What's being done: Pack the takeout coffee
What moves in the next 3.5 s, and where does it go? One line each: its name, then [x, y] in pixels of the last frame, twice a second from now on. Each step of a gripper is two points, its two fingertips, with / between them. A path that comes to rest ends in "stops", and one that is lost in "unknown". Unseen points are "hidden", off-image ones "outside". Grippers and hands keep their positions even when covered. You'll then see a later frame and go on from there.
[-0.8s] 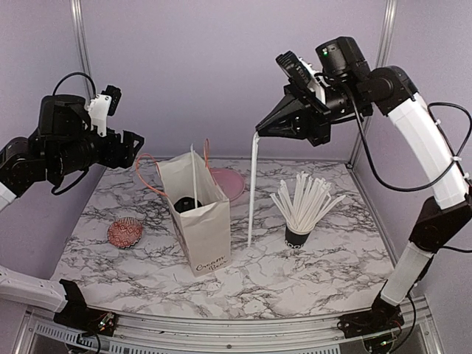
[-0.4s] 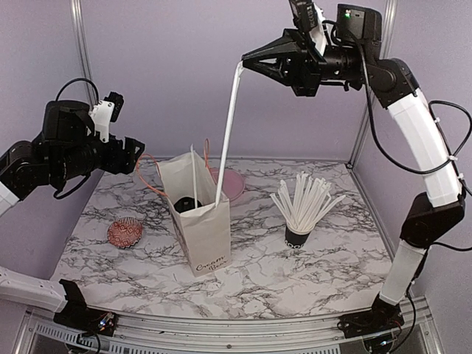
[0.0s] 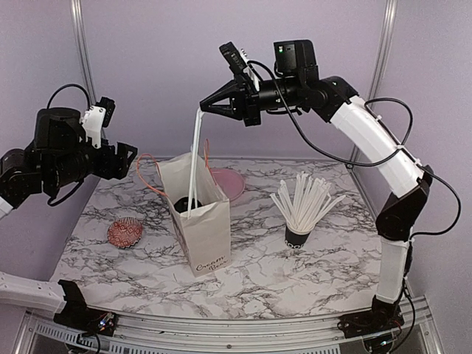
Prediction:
white paper-wrapped straw: [194, 164] [190, 158] [176, 155] [184, 162] [200, 172] [202, 192] [211, 206] [208, 211]
robot's left gripper: [107, 144]/[136, 151] [108, 149]/[137, 158] [110, 150]/[138, 158] [106, 152]/[135, 160] [105, 152]/[134, 162] [105, 153]/[134, 162] [101, 151]/[134, 161] [91, 145]/[126, 152]
robot's right gripper: [202, 107]/[202, 107] [196, 105]/[196, 105] [198, 98]/[198, 98] [185, 144]/[185, 144] [206, 119]/[206, 118] [205, 139]/[205, 139] [209, 153]/[215, 125] [309, 115]/[329, 96]

